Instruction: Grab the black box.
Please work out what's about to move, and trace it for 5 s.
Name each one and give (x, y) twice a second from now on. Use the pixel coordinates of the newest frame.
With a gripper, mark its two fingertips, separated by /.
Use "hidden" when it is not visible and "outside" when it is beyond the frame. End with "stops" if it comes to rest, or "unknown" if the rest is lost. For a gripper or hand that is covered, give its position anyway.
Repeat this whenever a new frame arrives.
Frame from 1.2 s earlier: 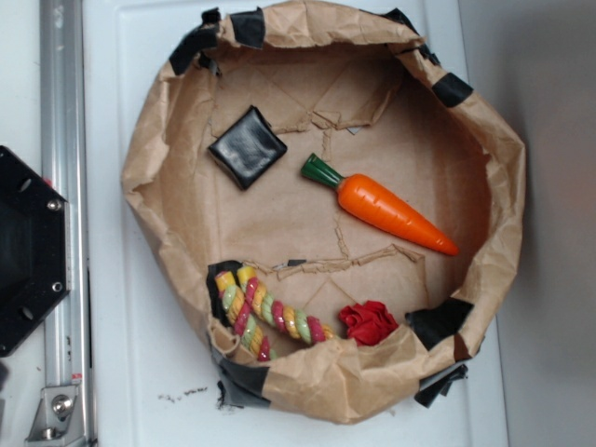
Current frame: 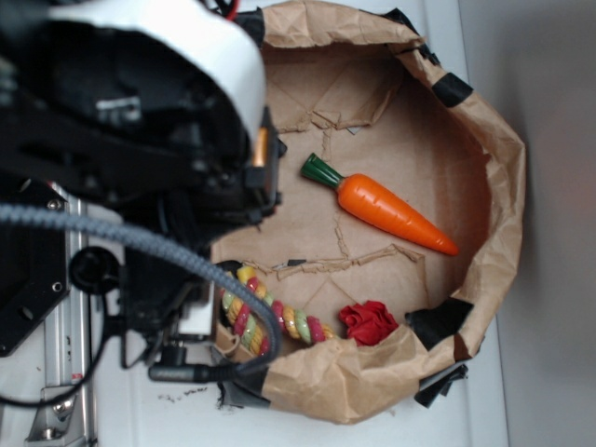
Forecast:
black box: (247, 147) (247, 147) (247, 147) hidden hidden hidden hidden hidden (253, 150) (263, 150) (273, 149)
orange toy carrot: (381, 207) (381, 207) (381, 207) (381, 207) (381, 207) (381, 207) (381, 207) (381, 207) (381, 207) (386, 211) (390, 214)
black robot gripper: (140, 172)/(259, 158) (201, 161)/(308, 142) (262, 156)/(355, 129) (243, 158)/(330, 129) (212, 151)/(294, 121) (209, 151)/(292, 119) (208, 148)/(286, 114) (213, 153)/(281, 113) (233, 165)/(291, 124) (243, 164)/(293, 128) (254, 163)/(295, 132)

